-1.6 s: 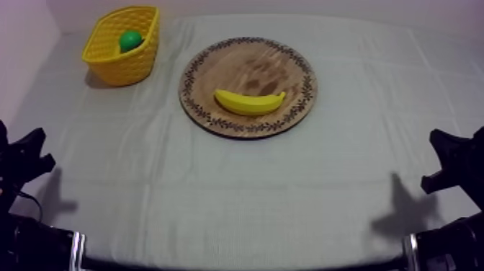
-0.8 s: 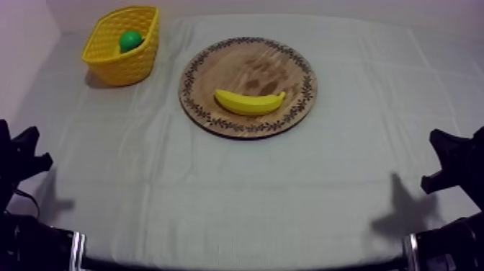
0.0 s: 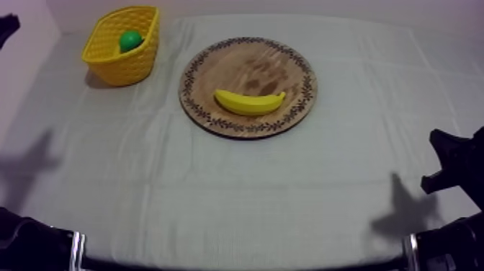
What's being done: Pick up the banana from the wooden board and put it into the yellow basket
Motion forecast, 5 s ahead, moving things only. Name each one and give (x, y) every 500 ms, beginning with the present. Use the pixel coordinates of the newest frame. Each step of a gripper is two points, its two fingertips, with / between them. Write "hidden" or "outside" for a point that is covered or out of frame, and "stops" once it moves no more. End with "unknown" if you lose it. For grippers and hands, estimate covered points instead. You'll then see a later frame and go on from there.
yellow banana: (250, 104) (250, 104) (250, 104) (250, 104) (250, 104) (250, 104) (250, 104) (250, 104) (250, 104) (248, 101) (239, 79)
robot's left gripper: (15, 29)/(15, 29) outside outside outside (226, 21)/(226, 21) (211, 16)/(223, 44) (207, 32)/(217, 67) (220, 63)/(228, 95) (229, 80)/(234, 110) (235, 92)/(239, 119) (237, 88)/(239, 103)

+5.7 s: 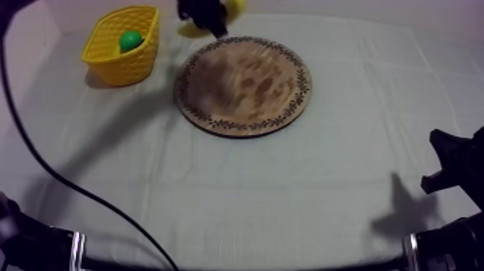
yellow banana: (213, 19) hidden hidden (113, 5) (113, 21) (114, 37) (116, 49) (119, 52) stops
robot's left gripper: (205, 19)/(214, 31) outside outside (111, 6)/(124, 6) (116, 22)/(128, 22) (108, 26)/(129, 25) (102, 17)/(127, 16) outside outside (2, 11)/(2, 11) (5, 82)/(5, 82)

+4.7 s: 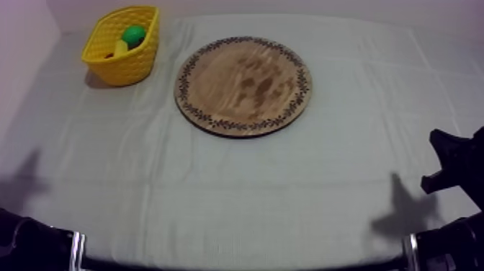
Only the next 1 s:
robot's left gripper: outside (20, 102)/(20, 102) (40, 122)/(40, 122)

